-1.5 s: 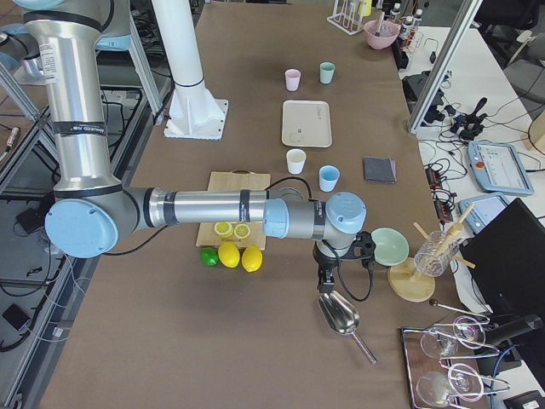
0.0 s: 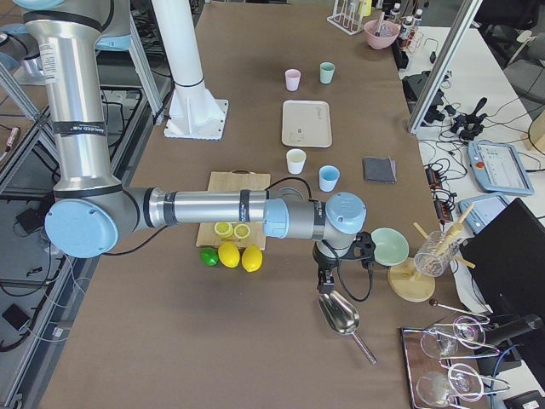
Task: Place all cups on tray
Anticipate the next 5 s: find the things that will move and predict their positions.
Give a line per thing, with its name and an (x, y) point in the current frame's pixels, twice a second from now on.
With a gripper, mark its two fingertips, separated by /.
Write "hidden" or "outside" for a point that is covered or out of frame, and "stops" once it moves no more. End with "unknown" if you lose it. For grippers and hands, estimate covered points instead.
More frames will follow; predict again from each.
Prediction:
robot's right gripper: (319, 257)/(321, 287) (319, 257)/(321, 287) (319, 257)/(320, 287) (318, 258)/(319, 288) (317, 258)/(319, 288) (318, 257)/(320, 286) (319, 255)/(321, 284) (321, 251)/(325, 280) (329, 225)/(334, 252) (336, 193)/(343, 216) (335, 171)/(340, 191)

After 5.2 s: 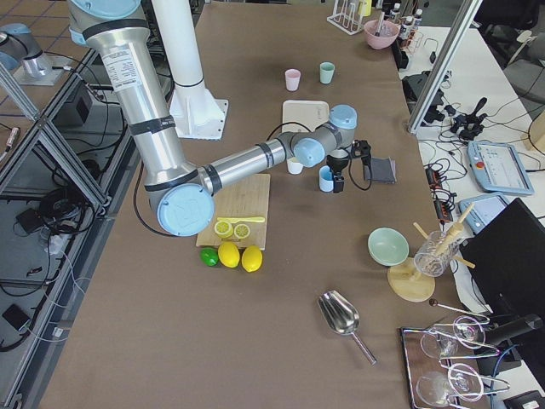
blue cup: (329, 178) (329, 178) (329, 178) (329, 176) (329, 170) (328, 157) (327, 139) (325, 125) (321, 129) stops
robot's left gripper: outside outside outside outside outside outside outside outside outside (325, 1)/(326, 8) (312, 26)/(313, 31)
robot's right gripper: (332, 172)/(336, 191) (328, 175)/(331, 194) (329, 172)/(332, 190) (330, 181)/(333, 196) (330, 177)/(331, 180) (333, 160)/(333, 160) (332, 128)/(332, 128) (325, 129)/(325, 130) (321, 129)/(321, 132) (330, 115)/(329, 130) (345, 115)/(345, 133)

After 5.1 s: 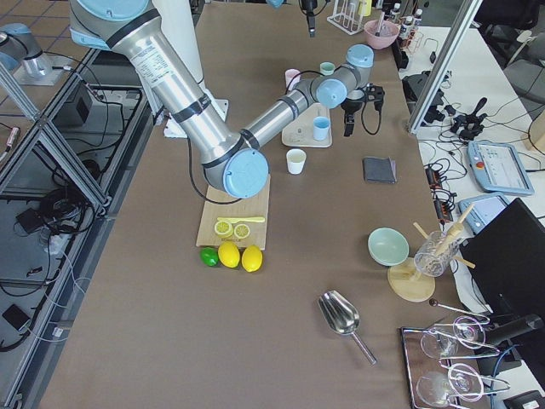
pink cup: (292, 80) (292, 80) (292, 80) (292, 80) (291, 80) (296, 80) (297, 84) (295, 92) (294, 100) stops
robot's left gripper: (309, 30)/(310, 35) (294, 55)/(295, 62) (294, 63)/(294, 70) (291, 67)/(291, 74) (290, 73)/(290, 74) (295, 70)/(295, 70) (294, 82)/(294, 83) (291, 92)/(291, 92) (292, 94)/(292, 94) (293, 95)/(293, 96) (298, 84)/(300, 93)
robot's right gripper: (346, 117)/(346, 135) (350, 134)/(352, 153) (350, 137)/(352, 157) (351, 137)/(352, 157) (351, 137)/(352, 156) (351, 137)/(352, 157) (350, 140)/(351, 160) (347, 144)/(347, 164) (331, 150)/(331, 170) (324, 151)/(324, 171) (319, 149)/(318, 168)

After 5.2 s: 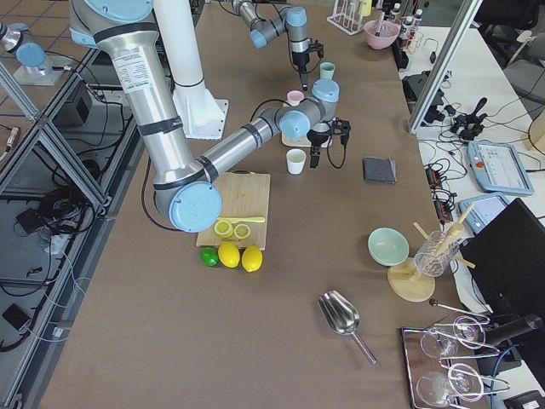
cream cup: (295, 161) (295, 161) (295, 161) (295, 161) (297, 154) (299, 140) (301, 129) stops
robot's left gripper: (301, 80)/(303, 90) (310, 72)/(312, 81) (311, 71)/(312, 80) (311, 71)/(312, 80) (311, 71)/(313, 80) (314, 67)/(316, 77) (320, 59)/(320, 68) (328, 46)/(328, 56) (334, 41)/(334, 50) (336, 44)/(336, 54) (335, 50)/(334, 59)
robot's right gripper: (314, 148)/(313, 167) (301, 150)/(300, 166) (296, 155)/(295, 171) (293, 162)/(293, 176) (294, 160)/(294, 161) (299, 145)/(299, 145) (301, 129)/(301, 130) (300, 131)/(300, 132) (299, 129)/(299, 131) (301, 115)/(300, 129) (309, 108)/(307, 125)

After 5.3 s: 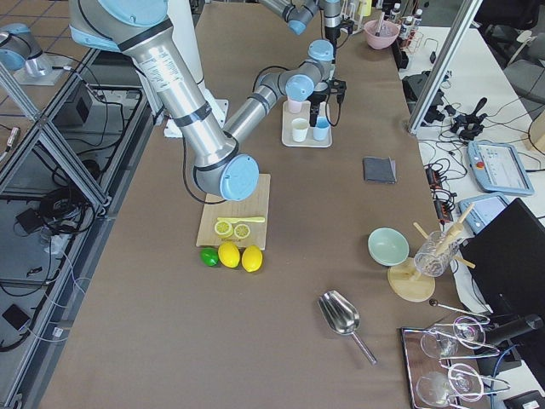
robot's left gripper: (332, 53)/(331, 62) (326, 60)/(325, 68) (325, 66)/(325, 67) (331, 59)/(331, 60) (329, 60)/(329, 60) (314, 79)/(314, 80) (309, 91)/(309, 92) (314, 97)/(315, 97) (318, 90)/(319, 94) (331, 46)/(330, 54) (338, 2)/(336, 11)
robot's right gripper: (315, 109)/(313, 126) (319, 110)/(317, 127) (322, 112)/(320, 129) (323, 115)/(321, 132) (322, 122)/(321, 139) (321, 134)/(320, 152) (322, 140)/(321, 159) (322, 141)/(322, 160) (323, 142)/(322, 160) (321, 163)/(321, 183) (316, 214)/(319, 239)

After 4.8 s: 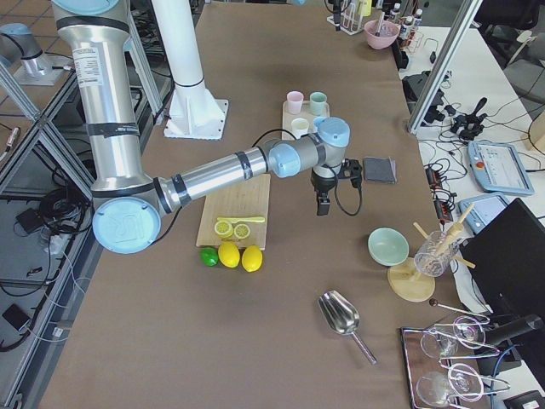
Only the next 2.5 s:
robot's left gripper: (336, 21)/(336, 29) outside outside stops
robot's right gripper: (317, 192)/(320, 214) (315, 243)/(318, 271) (310, 266)/(311, 298) (305, 271)/(304, 304) (309, 269)/(307, 302) (310, 268)/(310, 301)

